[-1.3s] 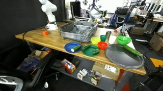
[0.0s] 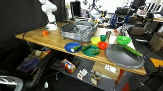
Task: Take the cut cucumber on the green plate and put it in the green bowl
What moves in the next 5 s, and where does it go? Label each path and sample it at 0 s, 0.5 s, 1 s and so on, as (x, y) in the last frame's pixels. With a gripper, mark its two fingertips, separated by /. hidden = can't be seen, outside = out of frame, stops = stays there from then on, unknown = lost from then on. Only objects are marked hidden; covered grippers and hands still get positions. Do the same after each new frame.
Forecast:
short cut cucumber piece: (96, 52) (96, 52) (96, 52) (96, 52) (96, 52) (96, 52) (96, 52) (96, 52) (96, 52) (95, 49) (94, 46)
gripper: (134, 13)/(130, 15) (133, 12)/(130, 15) (116, 13)/(116, 16) (104, 28)/(109, 33) (102, 30)/(107, 35) (99, 32)/(103, 37) (94, 43)/(99, 48) (93, 48)/(98, 53) (93, 50)/(98, 54) (95, 51)/(97, 54) (94, 49)/(95, 51)

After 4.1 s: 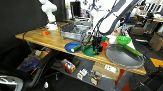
short cut cucumber piece: (96, 52) (95, 48) (94, 45) (100, 36) (108, 29) (112, 27) (120, 26) (123, 32) (123, 35) (123, 38) (122, 40)
gripper: (94, 50)/(98, 54) (95, 51)/(97, 54) (93, 46)/(94, 48) (98, 35)/(98, 37) (112, 25)/(111, 28) (112, 25)/(111, 28) (121, 24)/(119, 26) (124, 30)/(121, 32) (124, 35)/(121, 37) (124, 37)/(121, 39) (129, 27)/(121, 31)

